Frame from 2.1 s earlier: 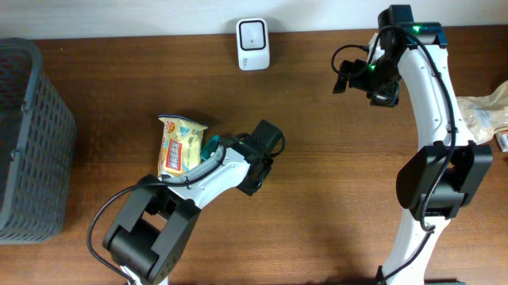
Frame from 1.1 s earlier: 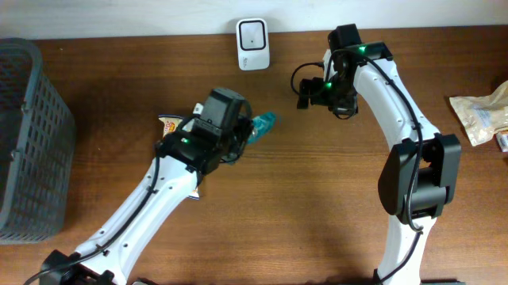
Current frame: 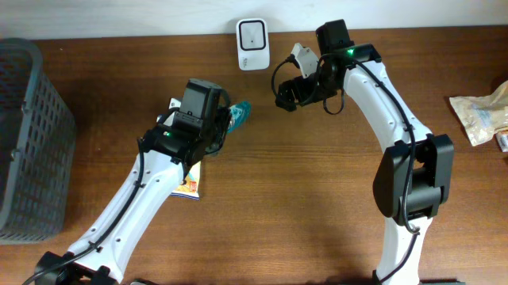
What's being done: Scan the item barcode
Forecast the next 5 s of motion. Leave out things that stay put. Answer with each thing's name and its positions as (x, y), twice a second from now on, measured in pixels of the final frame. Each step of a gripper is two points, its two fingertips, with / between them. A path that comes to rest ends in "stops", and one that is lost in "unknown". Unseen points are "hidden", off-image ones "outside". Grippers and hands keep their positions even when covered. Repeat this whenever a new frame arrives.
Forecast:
teal mouthwash bottle: (233, 119) (235, 125) (237, 131) (238, 133) (239, 135) (242, 137) (246, 137) stops
robot's left gripper: (219, 123)/(222, 113) (216, 131)/(221, 123) (214, 128)/(222, 122) (214, 123)/(222, 117) (211, 121)/(219, 116) (218, 123)/(227, 118) (230, 120)/(245, 113) (225, 108)/(244, 99) (116, 110)/(153, 87) (92, 124)/(126, 97) (94, 131)/(129, 105)
robot's right gripper: (279, 103)/(307, 94) (281, 102)/(310, 93) (281, 103)/(311, 94) (282, 103)/(311, 95) (281, 103)/(311, 95) (281, 103)/(311, 95) (282, 103)/(311, 95) (282, 104)/(311, 97) (290, 95)/(326, 94) (247, 133)/(290, 130) (233, 157)/(271, 158)

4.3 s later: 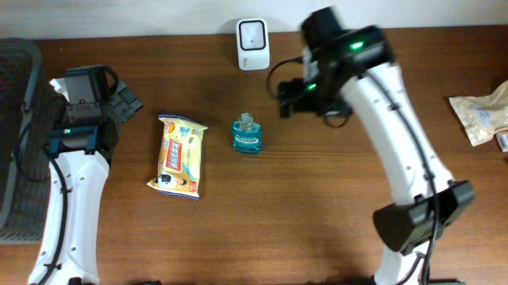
teal mouthwash bottle: (247, 135) (247, 135) (247, 135) hidden hidden hidden hidden hidden (264, 77) (260, 71) (253, 61)
robot's left gripper: (88, 122)/(123, 95) (94, 129)/(128, 103) (94, 131)/(129, 105) stops
robot's right gripper: (278, 113)/(319, 113) (240, 149)/(281, 150) (230, 156)/(267, 154) (230, 139)/(266, 135) (224, 135)/(260, 133) (227, 128)/(262, 124) (230, 127)/(255, 124) (234, 116)/(259, 112) (260, 72)/(284, 72) (257, 46)/(280, 46) (255, 46)/(276, 47)

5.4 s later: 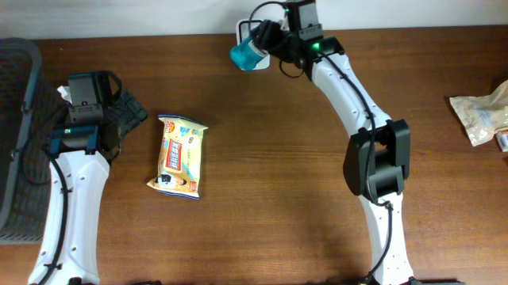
teal mouthwash bottle: (248, 53) (245, 44) (254, 45) (280, 29) (385, 67) (489, 105) (486, 107) (483, 109) stops
yellow wipes packet: (179, 156) (179, 156) (179, 156) (179, 156) (179, 156) (179, 156) (179, 156) (179, 156) (183, 156) (191, 157) (216, 164)
robot's left gripper: (95, 134)/(130, 108) (95, 134)/(130, 108) (95, 134)/(130, 108) (95, 134)/(130, 108) (95, 134)/(130, 108) (95, 134)/(130, 108) (95, 134)/(130, 108) (95, 133)/(129, 107) (125, 153)/(159, 129) (173, 154)/(181, 151) (208, 140)/(223, 143)
robot's right gripper: (258, 35)/(275, 44) (257, 29)/(268, 45) (255, 34)/(263, 51) (293, 16)/(303, 32) (430, 47)/(436, 66) outside outside (373, 40)/(402, 62) (271, 70)/(306, 73) (272, 73)/(307, 74) (277, 94)/(312, 90)

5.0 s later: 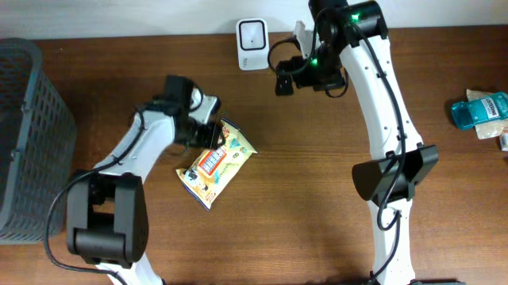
yellow wipes packet: (216, 164) (216, 164) (216, 164) (240, 148) (242, 147) (248, 147) (255, 146) (260, 146) (262, 146) (267, 147) (266, 148)
robot's left gripper: (208, 140)/(223, 143) (156, 138)/(195, 131) (136, 145)/(174, 133) (166, 146)/(183, 139) (224, 147)/(225, 147) (218, 159)/(218, 159) (190, 156)/(190, 156) (212, 130)/(212, 130) (228, 154)/(228, 154) (213, 129)/(213, 129) (250, 152)/(250, 152)
robot's right gripper: (277, 94)/(312, 90) (253, 131)/(280, 124) (244, 141)/(259, 136) (279, 126)/(279, 126) (299, 131)/(299, 131) (256, 126)/(256, 126) (288, 144)/(288, 144) (296, 129)/(296, 129) (277, 149)/(277, 149) (292, 144)/(293, 144) (297, 133)/(298, 133)

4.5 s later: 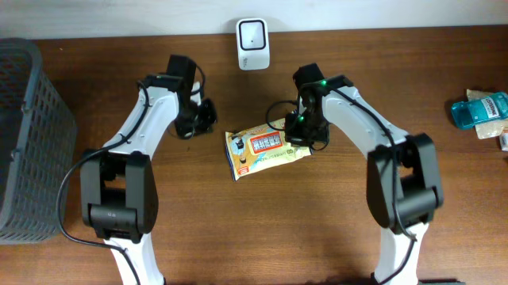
yellow wipes packet: (267, 147) (266, 148) (258, 145) (244, 141) (242, 138) (255, 139) (255, 139) (260, 137) (269, 133) (275, 132) (277, 132)
robot's left gripper: (213, 129)/(213, 129) (250, 152)/(250, 152) (217, 134)/(217, 134) (212, 134)/(212, 134) (204, 137)/(204, 137) (198, 122)/(198, 122) (177, 125)/(211, 116) (177, 125)/(211, 116) (177, 125)/(211, 116) (176, 126)/(211, 117) (205, 129)/(232, 121)
robot's right gripper: (292, 144)/(293, 144) (297, 133)/(298, 133) (299, 148)/(299, 148) (271, 112)/(271, 112) (268, 138)/(268, 138) (294, 136)/(297, 136) (284, 120)/(318, 124) (272, 135)/(295, 137) (284, 141)/(284, 141) (334, 99)/(334, 99) (298, 112)/(337, 110)

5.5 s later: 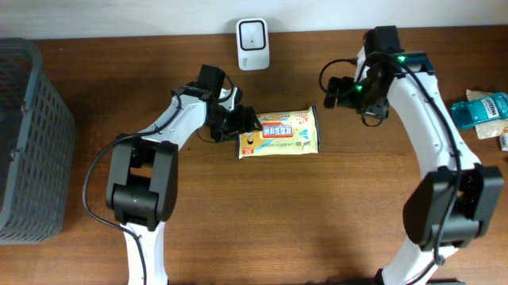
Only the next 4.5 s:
yellow wipes packet: (279, 133) (277, 134) (273, 135) (265, 137) (258, 139) (280, 149) (244, 141) (194, 128) (144, 115) (172, 117)
robot's left gripper: (240, 136)/(261, 129) (251, 135)/(251, 135) (213, 110)/(213, 110) (165, 88)/(165, 88) (251, 130)/(251, 130) (283, 137)/(283, 137) (185, 93)/(185, 93) (168, 102)/(168, 102) (131, 94)/(131, 94) (145, 103)/(145, 103)
robot's right gripper: (325, 103)/(360, 111) (313, 125)/(330, 131) (317, 122)/(346, 129) (320, 110)/(354, 115) (322, 116)/(358, 121) (350, 100)/(389, 108) (333, 114)/(366, 121) stops

